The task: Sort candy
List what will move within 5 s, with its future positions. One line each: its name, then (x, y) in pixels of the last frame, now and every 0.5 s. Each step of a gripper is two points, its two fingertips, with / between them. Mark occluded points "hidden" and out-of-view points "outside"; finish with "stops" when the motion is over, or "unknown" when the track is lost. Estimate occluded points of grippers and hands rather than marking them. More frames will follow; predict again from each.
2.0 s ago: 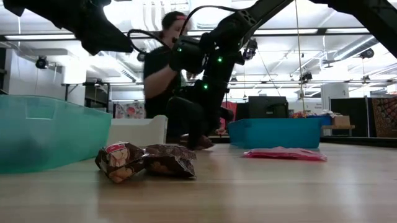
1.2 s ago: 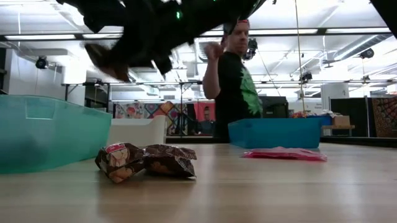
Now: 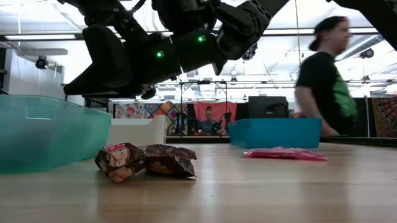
pink candy packet: (285, 154) (285, 154) (285, 154) (284, 153) (284, 153) (279, 153) (263, 142) (254, 135) (253, 136) (252, 135) (250, 131)
robot's left gripper: (134, 25)/(133, 20) (137, 33)/(136, 29) (144, 54)/(143, 52) (155, 67)/(153, 66) (158, 69)/(156, 69) (163, 67)/(161, 67) (180, 75)/(178, 74) (204, 97)/(204, 97) (212, 113)/(212, 113) (225, 131)/(226, 130) (245, 143)/(246, 145)
robot's right gripper: (74, 88)/(87, 92) (111, 82)/(121, 83) (194, 82)/(198, 89) (271, 109)/(274, 114) (309, 147)/(307, 145) (307, 170)/(306, 167) (280, 140)/(280, 140) (272, 120)/(272, 120) (268, 117)/(268, 117) (265, 114)/(265, 114) (266, 115)/(266, 115)

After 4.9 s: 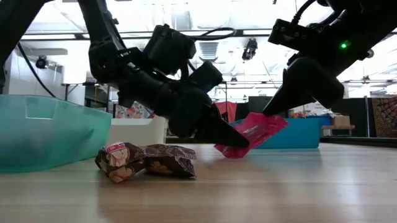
pink candy packet: (251, 134) (245, 118) (241, 101) (246, 94) (252, 86) (261, 88) (272, 111) (275, 120) hidden hidden hidden
robot's left gripper: (246, 143)/(248, 145) (236, 126)/(236, 126) (233, 107)/(233, 108) (238, 100)/(238, 101) (222, 100)/(222, 103) (193, 60)/(193, 60) (174, 48)/(175, 42) (172, 54)/(171, 48) (171, 57)/(168, 51) stops
robot's right gripper: (265, 115)/(265, 115) (266, 101)/(267, 101) (258, 77)/(264, 83) (249, 84)/(249, 84) (249, 71)/(249, 71) (261, 80)/(261, 80) (272, 109)/(272, 109) (269, 117)/(270, 115) (264, 112)/(268, 108) (251, 85)/(256, 90) (294, 64)/(304, 75)

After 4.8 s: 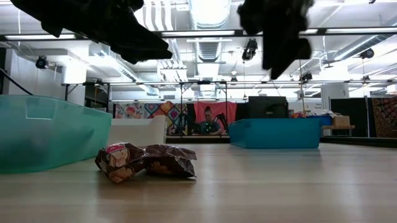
white Hershey's bar: hidden hidden hidden hidden (392, 124) (316, 93) (232, 68) (210, 70) (210, 73) (186, 81) (154, 95)
robot's left gripper: (171, 55)/(168, 48) (172, 52)/(169, 45) (177, 38)/(174, 32) (179, 34)/(176, 29) (179, 34)/(176, 28) (191, 23)/(183, 14) (201, 34)/(190, 23) (206, 59)/(200, 53) (204, 56)/(203, 55) (182, 81)/(181, 81) (148, 75)/(147, 75)
robot's right gripper: (265, 71)/(272, 79) (386, 82)/outside outside outside outside (301, 94)/(301, 94) (208, 65)/(208, 65) (199, 67)/(199, 67) (199, 67)/(201, 69) (211, 45)/(213, 50) (213, 48)/(215, 51)

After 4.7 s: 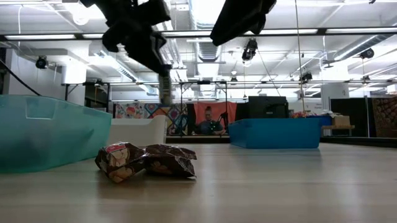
white Hershey's bar: (165, 85) (144, 104) (133, 116) (138, 118) hidden hidden hidden hidden hidden hidden hidden
robot's left gripper: (166, 76)/(166, 76) (133, 90)/(133, 89) (140, 108)/(140, 107) (138, 110)/(141, 109) (135, 106)/(139, 103) (149, 68)/(150, 64) (146, 40)/(141, 33) (167, 39)/(159, 33) (177, 64)/(153, 60) (190, 91)/(157, 94) (191, 139)/(150, 146)
robot's right gripper: (213, 40)/(215, 44) (211, 53)/(213, 57) (210, 55)/(212, 58) (209, 55)/(212, 58) (210, 55)/(212, 58) (242, 75)/(245, 78) (285, 77)/(285, 80) (356, 53)/(352, 63) outside/(388, 20) outside/(385, 17) (386, 2)/(378, 19)

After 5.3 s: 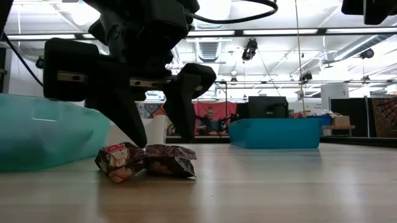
dark brown candy packet: (167, 161) (167, 161) (167, 160) (177, 153) (182, 113) (165, 20) (103, 50) (81, 93) hidden hidden hidden
brown packet with cartoon print: (120, 162) (119, 162) (114, 162) (105, 162) stops
robot's left gripper: (187, 141)/(146, 146) (196, 129)/(156, 135) (188, 161)/(142, 165) (178, 156)/(165, 157) (186, 120)/(185, 120) (165, 24)/(165, 23) (104, 55)/(104, 55) (75, 100)/(75, 100) (68, 107)/(64, 105) (104, 69)/(93, 66) (136, 55)/(127, 52)
robot's right gripper: (386, 2)/(377, 19) (386, 2)/(377, 20) (385, 3)/(377, 21) (380, 5)/(372, 22) (365, 32)/(359, 43) (316, 59)/(315, 62) (284, 51)/(286, 54) (279, 65)/(282, 66) (278, 64)/(281, 65) (266, 63)/(270, 65) (256, 77)/(261, 80)

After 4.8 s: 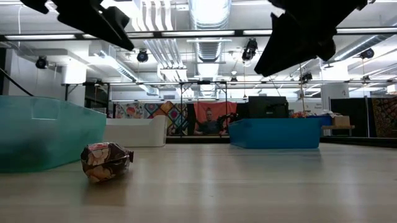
white Hershey's bar: hidden hidden hidden hidden hidden hidden hidden hidden hidden (328, 106) (303, 94)
robot's left gripper: (131, 49)/(120, 45) (140, 59)/(131, 57) (146, 58)/(139, 55) (150, 58)/(145, 57) (154, 55)/(149, 54) (156, 51)/(151, 49) (157, 49)/(153, 47) (158, 44)/(152, 41) (161, 25)/(152, 18) (163, 15)/(153, 6) (190, 31)/(180, 24)
robot's right gripper: (258, 73)/(263, 75) (257, 81)/(262, 84) (328, 89)/(334, 99) outside outside outside outside outside (393, 106)/(393, 106) (315, 78)/(315, 78) (299, 68)/(299, 68)

